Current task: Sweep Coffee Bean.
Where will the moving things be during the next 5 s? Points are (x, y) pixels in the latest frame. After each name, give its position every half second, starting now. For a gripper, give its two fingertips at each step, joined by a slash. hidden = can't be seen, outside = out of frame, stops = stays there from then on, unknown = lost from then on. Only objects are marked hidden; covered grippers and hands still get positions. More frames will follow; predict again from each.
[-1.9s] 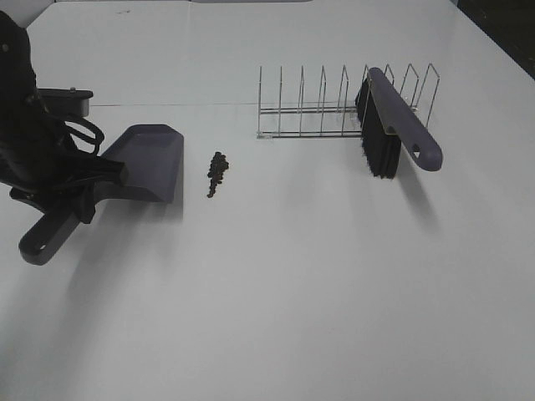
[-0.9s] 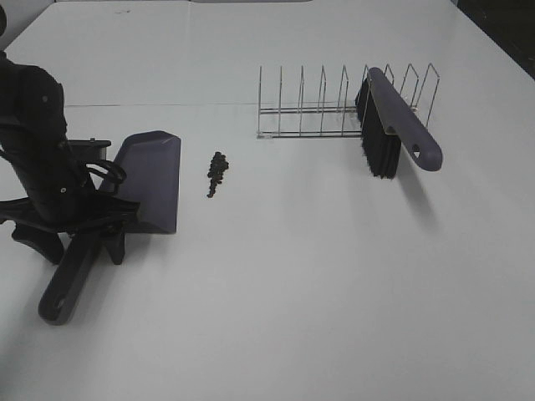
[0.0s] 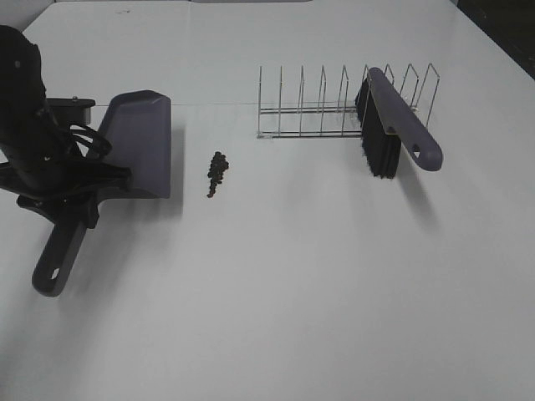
gray-purple dustpan: (116, 172) (115, 175) (114, 177) (113, 179) (112, 181) (112, 182) (113, 183) (114, 184) (121, 195) (127, 207) (136, 207)
gray-purple brush with black bristles: (392, 124) (392, 124) (392, 124) (392, 124) (392, 124) (393, 121) (399, 110) (403, 100) (394, 95) (384, 90) (330, 144)
left gripper: (64, 225)/(92, 227) (62, 227)/(91, 229) (60, 228)/(89, 231) (59, 229)/(89, 232) (58, 230)/(88, 234) (58, 231)/(88, 235) (58, 231)/(89, 235) (59, 232)/(90, 235) (64, 242)/(95, 246) (70, 253)/(99, 257) (79, 254)/(108, 258)
right gripper: outside outside outside outside outside (366, 104)/(405, 104) (375, 99)/(407, 96) (383, 94)/(409, 89) (367, 89)/(395, 82) (351, 84)/(381, 74) (295, 136)/(322, 126)

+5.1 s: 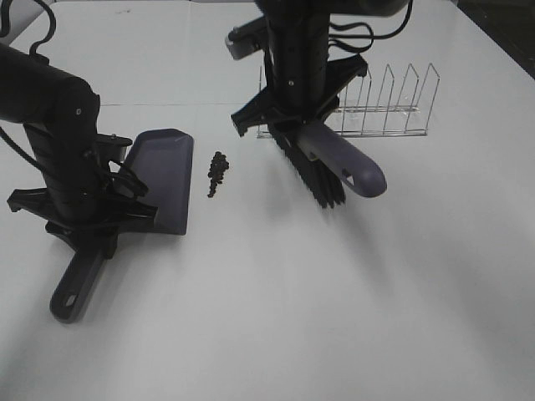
gray-purple dustpan: (137, 206) (145, 206) (149, 205) (152, 205) stops
gray-purple brush with black bristles: (322, 154) (284, 188) (230, 198) (243, 147) (280, 76) (325, 70) (306, 132) (261, 170) (252, 154) (262, 117) (272, 80)
dark coffee beans: (217, 171) hidden hidden hidden (171, 180) (171, 180) (171, 180) (169, 180) (166, 182) (163, 184) (159, 185)
left gripper: (80, 254)/(110, 257) (88, 252)/(117, 256) (93, 252)/(122, 256) (95, 251)/(126, 255) stops
right gripper: (286, 145)/(313, 135) (255, 184)/(277, 171) (195, 190)/(220, 176) (207, 135)/(234, 122) (244, 60)/(273, 47) (291, 56)/(320, 45) (279, 122)/(306, 111) (232, 162)/(258, 151) (220, 146)/(247, 134) (230, 109)/(257, 96) (239, 73)/(267, 58)

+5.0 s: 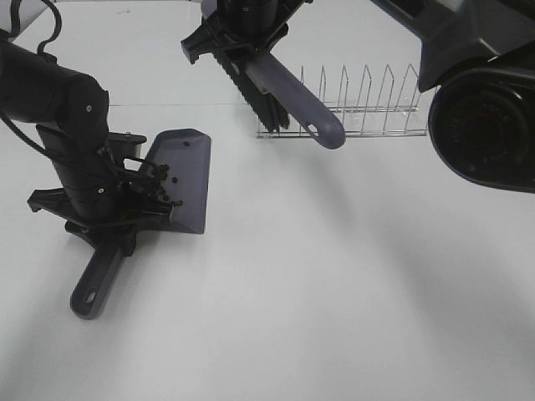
gray-purple dustpan: (155, 205) (155, 205) (155, 205) (155, 205) (155, 205) (155, 205) (155, 205) (155, 205) (155, 205) (155, 205) (175, 211)
gray-purple brush with black bristles: (272, 80) (361, 89) (451, 99) (425, 127) (412, 128) (405, 123) (399, 118) (395, 118) stops
dark coffee beans: (159, 185) (159, 185) (159, 185) (159, 185) (159, 185) (159, 185) (159, 185) (159, 185) (159, 185) (159, 185) (181, 190)
left gripper: (99, 251)/(129, 255) (99, 251)/(129, 255) (99, 251)/(129, 255) (99, 251)/(129, 255) (99, 251)/(129, 255) (99, 251)/(129, 255) (99, 251)/(129, 255) (99, 251)/(129, 255) (99, 251)/(129, 255) (98, 251)/(129, 255) (118, 258)/(149, 262)
right gripper: (239, 73)/(267, 58) (330, 82)/(360, 68) (421, 92)/(453, 77) (399, 119)/(428, 106) (390, 121)/(418, 110) (385, 114)/(413, 105) (380, 106)/(409, 100) (378, 93)/(414, 89) (377, 77)/(423, 74) (413, 43)/(470, 37) outside

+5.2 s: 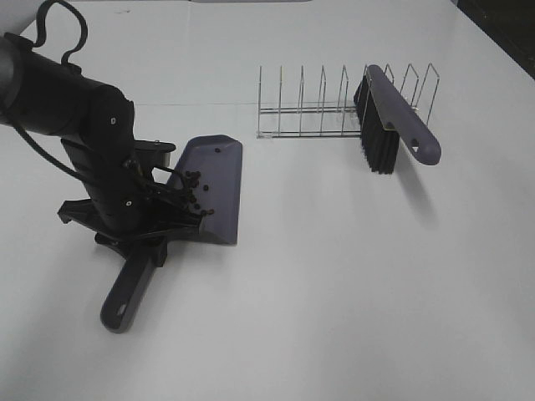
left gripper: (129, 261)/(160, 266) (80, 242)/(122, 246) (32, 222)/(85, 226) (0, 209)/(60, 213) outside outside outside outside outside outside outside

